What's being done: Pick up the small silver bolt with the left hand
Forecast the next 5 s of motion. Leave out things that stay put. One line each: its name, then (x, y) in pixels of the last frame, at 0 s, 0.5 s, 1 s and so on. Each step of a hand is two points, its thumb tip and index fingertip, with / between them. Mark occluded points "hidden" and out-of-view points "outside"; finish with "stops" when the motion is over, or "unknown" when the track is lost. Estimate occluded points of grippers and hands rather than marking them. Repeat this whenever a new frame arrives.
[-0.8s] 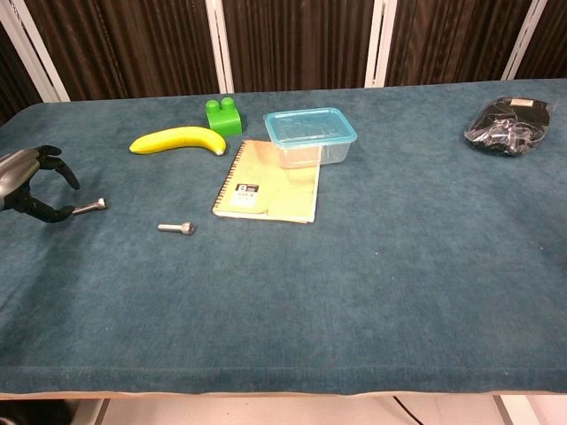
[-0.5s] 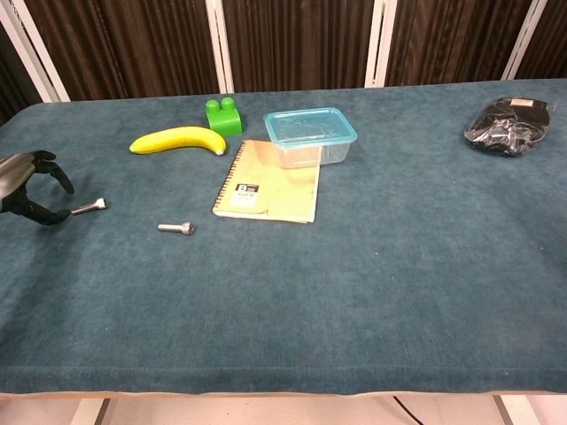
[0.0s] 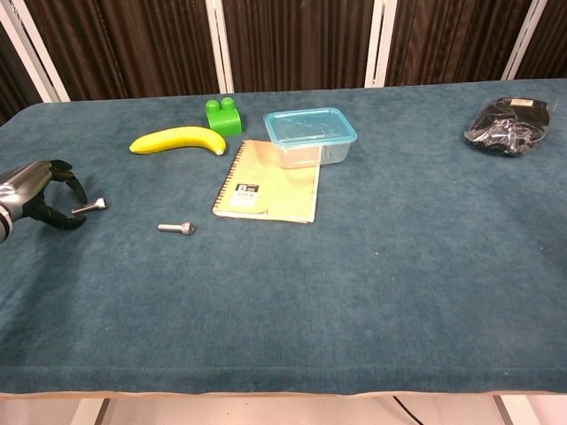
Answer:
small silver bolt: (90, 206) (91, 207) (94, 200) (102, 196) (101, 196) (101, 196) hidden (101, 196) (101, 196) (101, 196) hidden
left robot hand: (84, 218)/(86, 203) (84, 217)/(82, 207) (90, 204)/(89, 193) (97, 193)/(96, 182) (99, 195)/(103, 179) (130, 214)/(137, 193) (156, 228)/(164, 205) (164, 236)/(167, 221) (165, 236)/(166, 225) (165, 233)/(165, 223) (166, 226)/(167, 216)

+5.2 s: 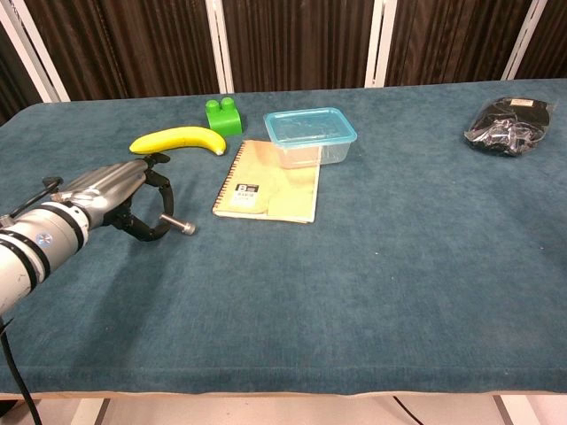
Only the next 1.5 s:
small silver bolt: (179, 224) (187, 222) (191, 219) (192, 219)
left robot hand: (167, 224)/(169, 214) (177, 220)/(179, 210) (185, 221)/(192, 203) (132, 210)/(149, 155)

